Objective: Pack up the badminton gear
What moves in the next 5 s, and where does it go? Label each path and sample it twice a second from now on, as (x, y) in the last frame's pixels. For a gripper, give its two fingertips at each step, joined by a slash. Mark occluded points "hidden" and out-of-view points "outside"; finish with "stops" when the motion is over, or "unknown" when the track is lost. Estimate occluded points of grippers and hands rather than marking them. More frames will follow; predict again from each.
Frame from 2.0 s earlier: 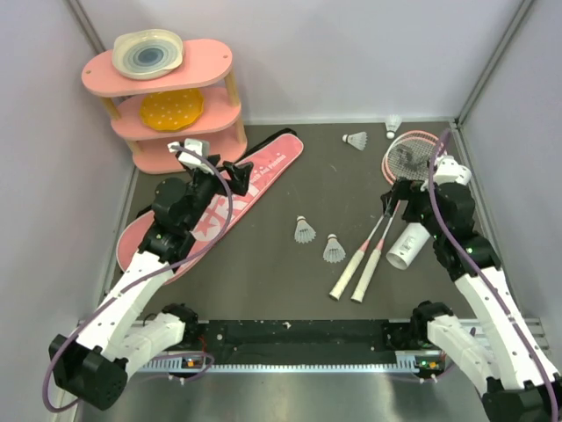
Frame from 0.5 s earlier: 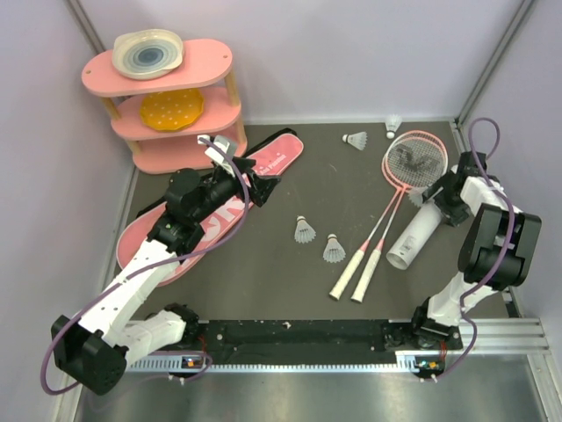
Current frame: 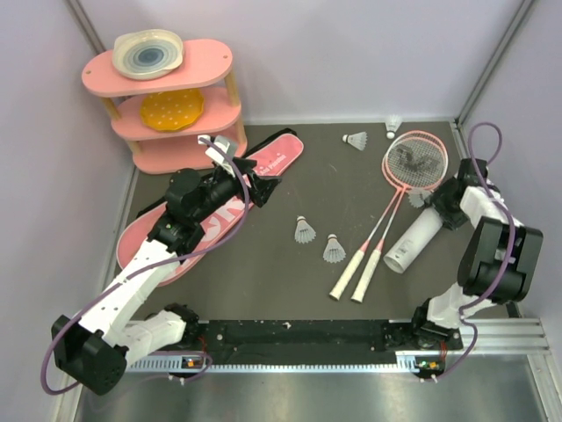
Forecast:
white shuttlecock tube: (428, 222) (409, 174) (317, 183) (292, 193) (283, 200) (257, 211) (259, 215) (262, 218) stops
clear round tube lid: hidden (438, 97) (328, 100) (297, 111) (282, 118) (254, 150) (267, 165) (278, 175) (278, 176) (279, 176) (284, 178)
robot's left gripper: (258, 162)/(281, 177) (268, 167)/(288, 180) (271, 168)/(287, 176) (279, 164)/(291, 167) (288, 156)/(295, 161) (256, 177)/(272, 188) (266, 188)/(282, 207) (269, 191)/(285, 211) (270, 191)/(285, 211) (270, 191)/(285, 211) (274, 194)/(289, 215)
robot's right gripper: (429, 209)/(443, 223) (404, 169)/(423, 178) (308, 179)/(322, 179) (282, 194)/(295, 190) (274, 202)/(287, 196) (293, 211)/(322, 200) (298, 175)/(321, 164) (275, 187)/(283, 180) (274, 189)/(279, 185) (273, 187)/(273, 187) (284, 189)/(284, 189)

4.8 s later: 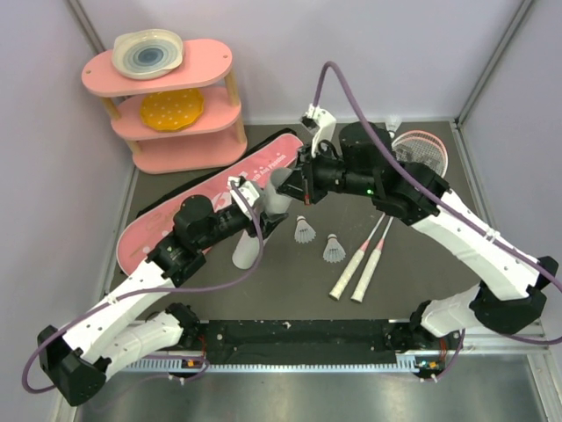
white shuttlecock tube: (263, 218) (261, 221) (261, 222) (260, 222) (259, 223) (259, 224) (260, 224) (260, 225) (258, 228) stops
clear round tube lid: (282, 178) (287, 178) (287, 178) (286, 178) (287, 178) (300, 174) (354, 204) (406, 251) (417, 267) hidden hidden
robot's right gripper: (277, 189)/(277, 189) (295, 181)/(295, 181) (283, 184)/(289, 181) (278, 184)/(286, 179) (276, 184)/(278, 183) (291, 176)/(291, 176) (345, 179)/(345, 179) (415, 246)/(415, 246) (375, 238)/(395, 243) (324, 258)/(338, 269) (323, 240)/(332, 255)

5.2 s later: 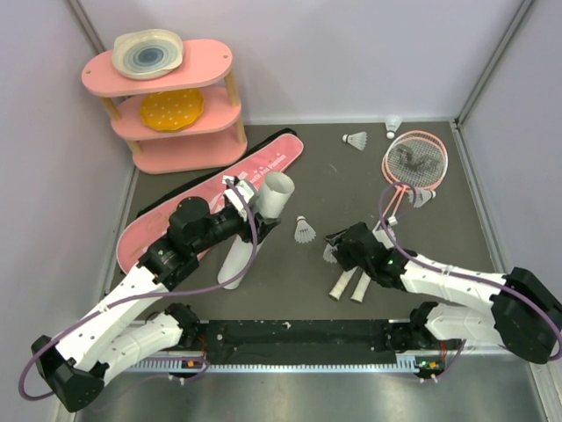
white shuttlecock tube: (256, 229) (257, 229) (258, 230) (259, 234) (262, 240) (264, 244) (261, 244) (261, 241) (261, 241) (250, 224) (245, 220)
white shuttlecock: (334, 250) (335, 247) (330, 202) (335, 177) (316, 204) (303, 214) (300, 213) (298, 207) (294, 203) hidden hidden
robot's left gripper: (264, 200)/(280, 219) (266, 200)/(282, 219) (267, 201)/(283, 219) (275, 206)/(288, 226) (283, 214)/(293, 236) (288, 221)/(296, 245) (282, 218)/(292, 241) (280, 217)/(290, 240) (277, 214)/(290, 235) (253, 185)/(274, 199) (248, 189)/(269, 206)
robot's right gripper: (327, 237)/(333, 250) (331, 238)/(333, 243) (323, 197)/(323, 197) (336, 186)/(336, 186) (320, 212)/(320, 212) (306, 222)/(314, 214) (313, 217)/(331, 207) (299, 208)/(318, 204) (316, 199)/(337, 193) (322, 225)/(343, 234) (297, 226)/(309, 238)

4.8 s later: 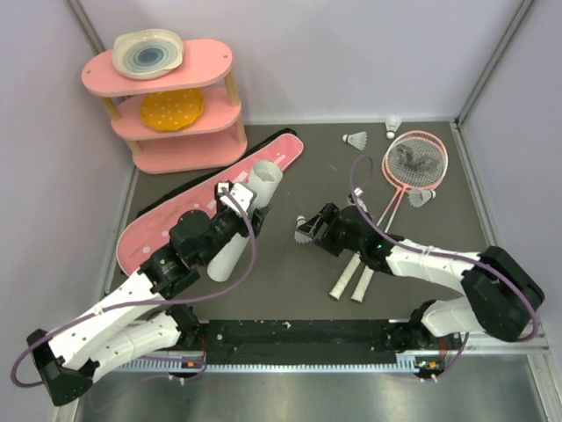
white shuttlecock tube: (245, 220) (246, 219) (248, 220) (258, 227) (267, 236) stops
white shuttlecock: (304, 230) (304, 230) (306, 229) (323, 200) (329, 197) (312, 210) (307, 211) (303, 211) stops
robot's left gripper: (249, 189)/(269, 204) (250, 190)/(270, 207) (252, 191)/(273, 208) (271, 200)/(287, 221) (285, 212)/(297, 235) (287, 217)/(298, 240) (290, 219)/(301, 243) (283, 213)/(296, 236) stops
robot's right gripper: (300, 228)/(315, 239) (294, 221)/(303, 232) (303, 226)/(304, 227) (324, 196)/(324, 196) (326, 208)/(326, 208) (308, 224)/(313, 219) (290, 224)/(300, 216) (320, 205)/(339, 196) (403, 186)/(427, 198) (413, 195)/(437, 200) (419, 194)/(432, 194)

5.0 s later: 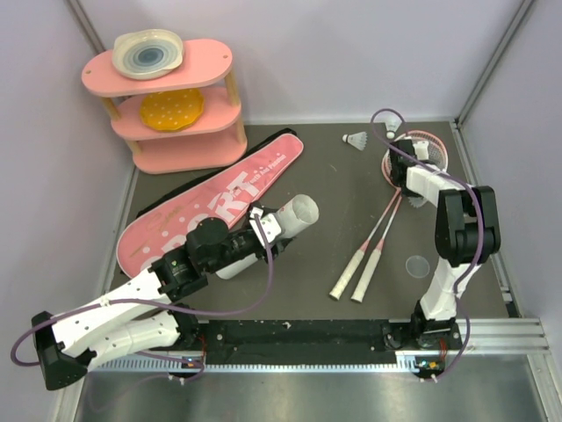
white shuttlecock: (421, 197) (421, 195) (380, 180) (338, 207) (312, 213) hidden (307, 214) (308, 215) stops
white shuttlecock: (356, 140) (356, 140) (356, 140) (356, 140) hidden (356, 140) (356, 140) (356, 140) (356, 140) (356, 140) (350, 151)
robot's right gripper: (420, 195)/(431, 195) (433, 195)/(433, 195) (388, 178)/(388, 178) (341, 204)/(341, 204) (316, 206)/(320, 203) (297, 219)/(309, 212) (330, 181)/(357, 168) (367, 145)/(395, 153) (366, 134)/(376, 145) (357, 134)/(363, 143) (346, 146)/(346, 146)

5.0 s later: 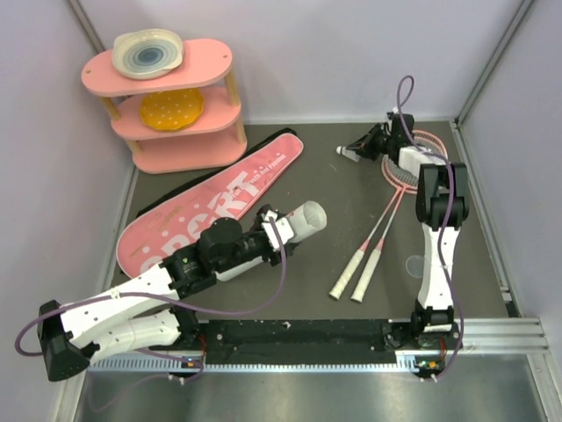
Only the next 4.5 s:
white shuttlecock: (350, 152) (350, 187) (356, 202) (324, 213) (314, 218) (316, 219) (313, 218) stops
robot's right gripper: (346, 149)/(346, 149) (335, 188)/(335, 188) (350, 205)/(350, 205) (320, 222)/(324, 219) (309, 215)/(317, 209) (321, 193)/(339, 187) (383, 131)/(406, 141) (381, 119)/(401, 127) (381, 135)/(399, 141) (382, 124)/(398, 131)

